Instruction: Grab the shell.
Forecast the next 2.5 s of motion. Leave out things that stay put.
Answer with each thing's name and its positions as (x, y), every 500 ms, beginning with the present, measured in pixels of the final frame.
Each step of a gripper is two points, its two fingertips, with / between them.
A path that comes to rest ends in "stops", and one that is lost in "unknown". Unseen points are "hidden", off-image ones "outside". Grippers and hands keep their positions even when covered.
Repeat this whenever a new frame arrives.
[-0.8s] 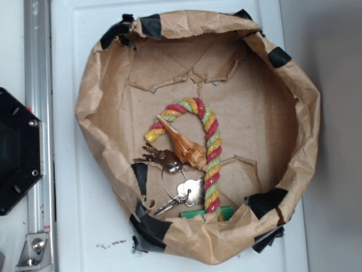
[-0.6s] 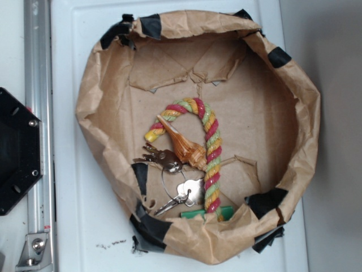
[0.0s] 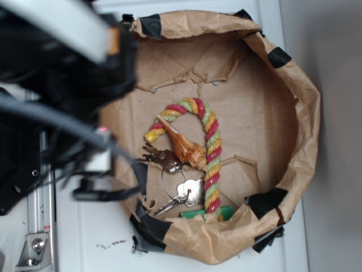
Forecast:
multicolored twisted rope: (197, 145) (197, 145) (197, 145) (200, 148) (204, 148) (206, 147)
bunch of metal keys on a ring: (173, 178) (173, 178) (173, 178) (170, 182) (175, 172) (178, 160)
black robot gripper: (76, 128)/(110, 128) (163, 127)/(197, 124) (165, 156)/(195, 135) (172, 153)/(192, 138) (183, 143)/(201, 130) (197, 126)/(215, 113)

